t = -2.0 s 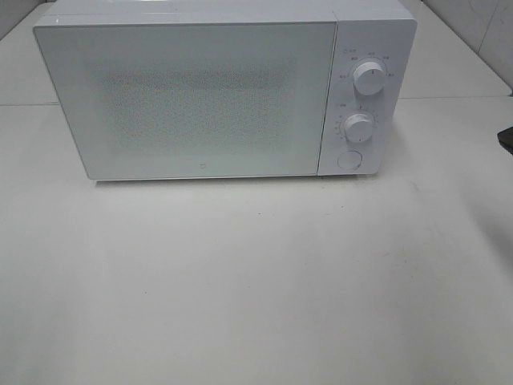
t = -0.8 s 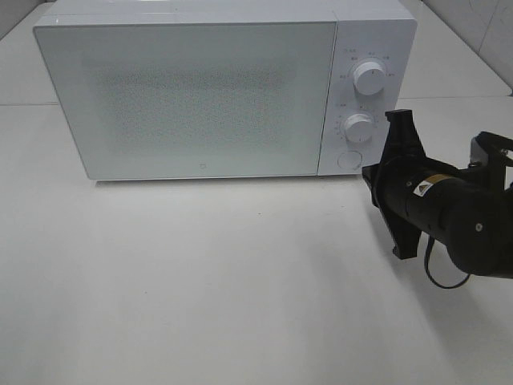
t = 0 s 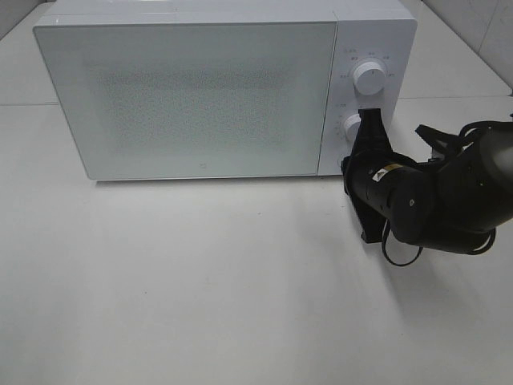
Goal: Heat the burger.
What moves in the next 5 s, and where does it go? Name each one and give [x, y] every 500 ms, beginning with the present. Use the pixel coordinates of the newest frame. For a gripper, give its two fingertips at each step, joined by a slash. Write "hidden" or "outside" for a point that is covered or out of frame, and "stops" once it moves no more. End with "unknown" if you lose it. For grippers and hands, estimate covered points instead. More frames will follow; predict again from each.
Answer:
white microwave door: [196, 101] [196, 101] [196, 101] [196, 101] [192, 106] [171, 131] [149, 155] [132, 175] stops
black robot gripper: [345, 161]/[346, 167] [345, 156]/[345, 162] [346, 157]/[347, 162] [348, 157]/[348, 163] [349, 157]/[349, 163] [348, 157]/[349, 162] [348, 156]/[348, 162] [344, 157]/[345, 163] [329, 165]/[331, 170] [322, 170]/[324, 175] [326, 173]/[326, 178]

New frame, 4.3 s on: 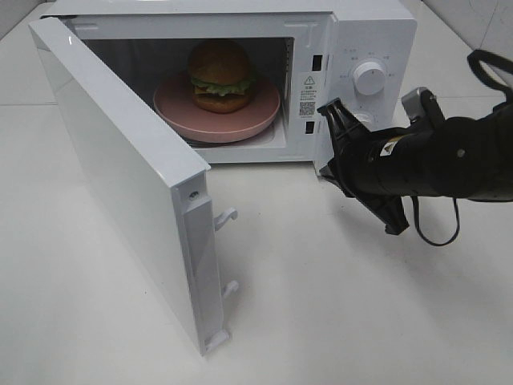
black robot gripper: [321, 169]/[323, 174] [325, 172]/[325, 177] [329, 174]/[328, 179] [329, 178]/[328, 184] [341, 166]/[343, 171] [327, 163]/[328, 168] [315, 155]/[316, 161] [293, 149]/[294, 158] [269, 142]/[269, 157] [245, 131]/[247, 157] [232, 127]/[234, 159]

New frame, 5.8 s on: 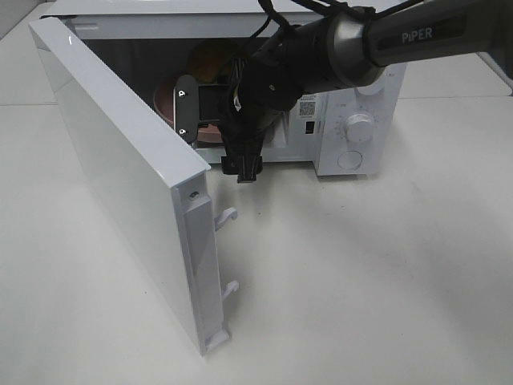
pink plate: [216, 106] [216, 106] [216, 106] [216, 106] [217, 106] [219, 107] [222, 110] [218, 115] [214, 121] [212, 117] [219, 126]
burger: [221, 76] [221, 76] [221, 76] [221, 76] [222, 76] [224, 77] [228, 79] [221, 83] [212, 87] [212, 81] [218, 88]
black robot gripper: [222, 127]/[224, 164] [228, 123]/[230, 158] [234, 121]/[235, 156] [236, 122]/[236, 156] [234, 127]/[235, 149] [233, 133]/[234, 143] [231, 137]/[233, 146] [234, 142]/[236, 150] [238, 146]/[241, 154] [247, 141]/[250, 150] [262, 149]/[266, 157]

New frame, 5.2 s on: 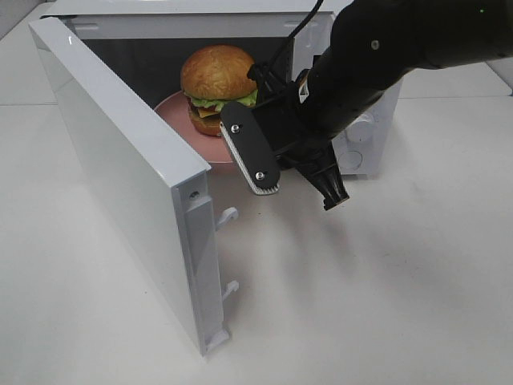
pink plate: [222, 129] [244, 139] [266, 149] [293, 158] [341, 164] [389, 170] [447, 177] [493, 164] [509, 151] hidden hidden
burger: [220, 91] [244, 98] [269, 105] [298, 110] [345, 113] [392, 116] [450, 122] [496, 114] hidden hidden hidden
black robot gripper: [268, 152]/[272, 160] [298, 162]/[302, 171] [327, 173]/[331, 183] [361, 184]/[364, 196] [412, 200]/[407, 220] [462, 215]/[449, 243] [499, 223]/[494, 254] outside outside outside outside

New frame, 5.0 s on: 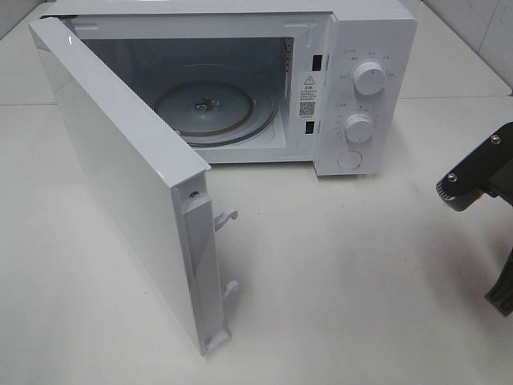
black robot gripper: outside outside outside [510, 300]/[505, 314] [510, 290]/[498, 306] [511, 276]/[491, 293] [511, 264]/[492, 281] [511, 253]/[493, 269] outside outside outside

